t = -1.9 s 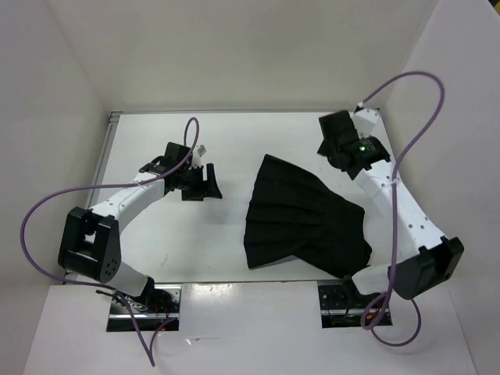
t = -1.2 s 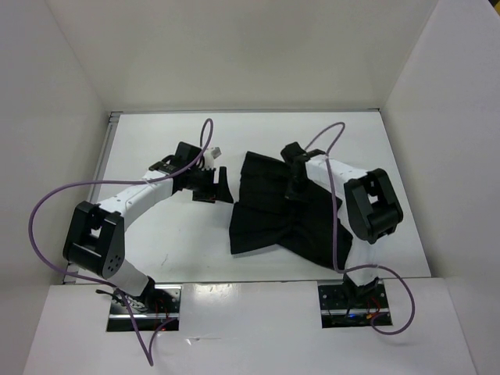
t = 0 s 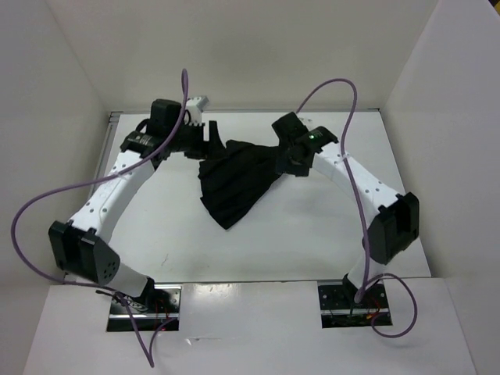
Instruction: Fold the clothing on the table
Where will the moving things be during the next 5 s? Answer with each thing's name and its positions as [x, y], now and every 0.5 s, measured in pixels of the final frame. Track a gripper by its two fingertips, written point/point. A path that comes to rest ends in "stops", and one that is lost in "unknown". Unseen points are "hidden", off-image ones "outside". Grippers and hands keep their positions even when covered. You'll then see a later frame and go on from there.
black pleated skirt: [238, 177] [251, 203] [269, 231] [284, 244] [273, 228] [262, 211] [254, 199] [254, 199] [257, 198] [263, 195] [269, 192]
robot's left gripper: [211, 153]/[228, 154] [219, 151]/[235, 151] [213, 156]/[229, 155] [228, 163]/[242, 163] [227, 164]/[241, 163] [220, 160]/[234, 160] [227, 160]/[242, 159] [227, 160]/[242, 160] [224, 159]/[239, 158] [212, 157]/[226, 154] [200, 159]/[214, 156]
robot's right gripper: [282, 172]/[296, 174] [247, 161]/[247, 161] [291, 201]/[303, 203] [310, 227]/[310, 227] [296, 229]/[296, 229] [260, 160]/[269, 162] [309, 139]/[320, 146] [306, 154]/[313, 161] [303, 162]/[303, 162] [246, 110]/[246, 110] [322, 182]/[322, 182]

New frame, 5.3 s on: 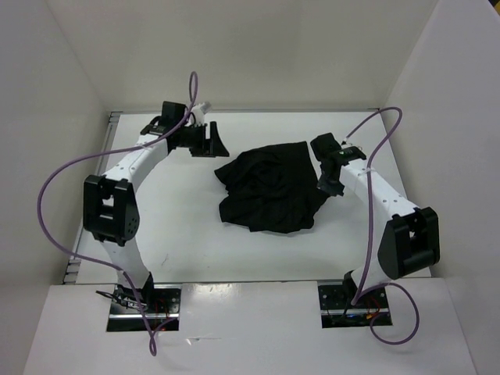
black pleated skirt: [273, 190] [274, 190] [273, 194] [266, 220] [266, 220] [267, 219] [267, 219] [267, 219] [268, 159] [269, 115] [267, 177]
robot's left gripper: [216, 154]/[228, 153] [256, 130]/[260, 131] [270, 165]/[270, 165] [237, 200]/[237, 200] [218, 161]/[236, 161] [224, 168]/[237, 169] [223, 171]/[231, 172] [230, 174]/[230, 174] [234, 128]/[234, 128] [219, 71]/[219, 71] [213, 188]/[213, 188]
robot's right gripper: [331, 194]/[331, 194] [337, 200]/[337, 200] [336, 195]/[336, 195] [327, 180]/[327, 180] [316, 163]/[316, 163] [316, 165]/[316, 165] [315, 166]/[315, 166] [315, 167]/[315, 167] [320, 139]/[320, 139] [342, 89]/[342, 89] [316, 195]/[316, 195]

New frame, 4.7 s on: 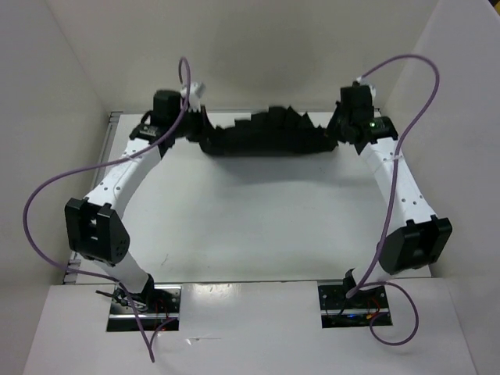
black pleated skirt: [270, 136] [264, 209] [260, 207] [264, 190] [264, 190] [264, 190] [264, 191] [267, 190] [269, 188] stops
robot's left gripper: [218, 134]/[218, 134] [210, 187]/[210, 187] [218, 169]/[218, 169] [223, 155]/[223, 155] [208, 145]/[223, 144] [210, 167]/[210, 167] [212, 177]/[212, 177] [218, 180]/[218, 180] [227, 164]/[227, 164] [266, 166]/[266, 166] [270, 193]/[270, 193]
robot's right gripper: [331, 132]/[331, 132] [313, 208]/[313, 208] [313, 199]/[313, 199] [316, 181]/[316, 181] [315, 158]/[332, 166] [308, 207]/[325, 217] [303, 209]/[318, 220] [310, 212]/[310, 212] [316, 202]/[316, 202] [315, 192]/[315, 192] [311, 187]/[325, 196]

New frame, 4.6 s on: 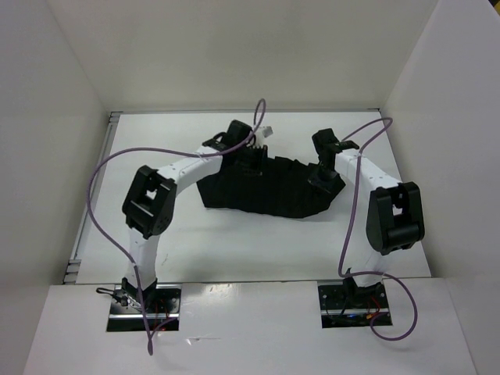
black pleated skirt: [270, 187] [269, 185] [268, 183] [266, 181] [266, 180] [265, 180] [265, 180] [263, 179] [257, 176] [253, 174] [253, 173]
robot's left gripper: [273, 179]/[273, 179] [266, 197]/[266, 197] [261, 193]/[261, 193] [255, 189]/[255, 189] [255, 189]/[255, 189] [255, 189]/[255, 189] [256, 190]/[256, 190] [269, 195]/[269, 195] [233, 166]/[239, 166] [190, 182]/[190, 182] [216, 183]/[216, 183]
robot's right gripper: [315, 192]/[315, 192] [315, 185]/[329, 195] [332, 194]/[345, 207] [323, 187]/[335, 202] [321, 183]/[332, 199] [313, 178]/[323, 193] [311, 190]/[311, 190] [297, 158]/[297, 158] [286, 157]/[286, 157] [287, 157]/[287, 157] [270, 152]/[270, 152]

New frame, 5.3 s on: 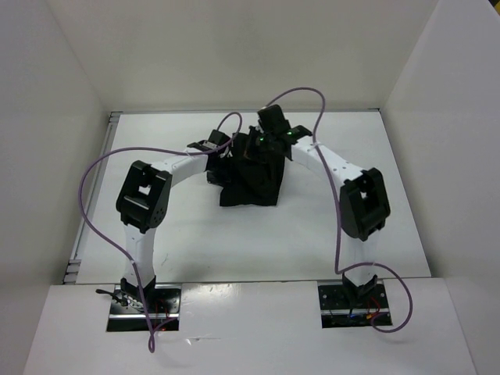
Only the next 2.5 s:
black pleated skirt: [252, 173] [247, 177] [242, 180] [238, 183] stops
robot's left gripper: [225, 186]/[225, 186] [181, 168]/[181, 168] [229, 167]/[229, 167] [229, 207]/[229, 207] [218, 173]/[232, 172] [195, 188]/[212, 186]
robot's right gripper: [237, 161]/[237, 161] [213, 167]/[226, 171] [251, 145]/[261, 151] [257, 160]/[267, 166] [261, 155]/[272, 161] [314, 165]/[325, 175]

